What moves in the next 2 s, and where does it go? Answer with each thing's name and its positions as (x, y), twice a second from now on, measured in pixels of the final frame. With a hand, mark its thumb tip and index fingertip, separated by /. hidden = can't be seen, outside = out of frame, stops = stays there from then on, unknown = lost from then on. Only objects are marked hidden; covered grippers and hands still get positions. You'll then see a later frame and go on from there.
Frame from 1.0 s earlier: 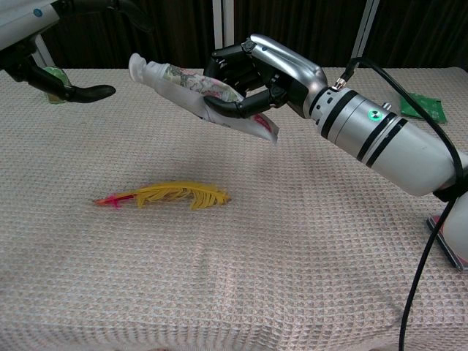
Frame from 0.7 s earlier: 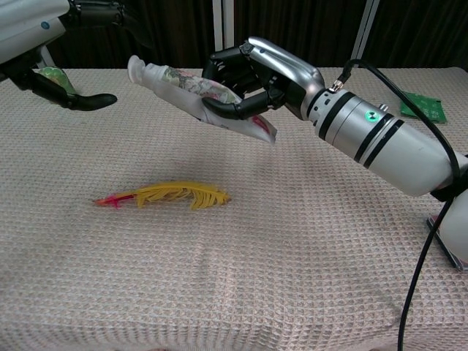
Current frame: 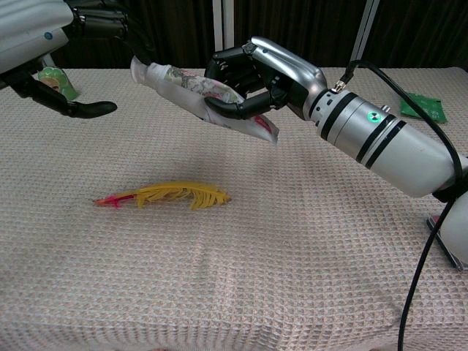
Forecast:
white floral toothpaste tube: (204, 99) (211, 99) (207, 91) (222, 100) (250, 129)
left robot hand: (116, 107)/(148, 63) (102, 110)/(131, 72) (110, 118)/(136, 80) (99, 111)/(125, 72) (86, 103)/(111, 63)
right robot hand: (206, 100)/(207, 80) (211, 99)/(212, 79) (208, 91)/(210, 71) (221, 99)/(222, 80) (247, 129)/(246, 112)

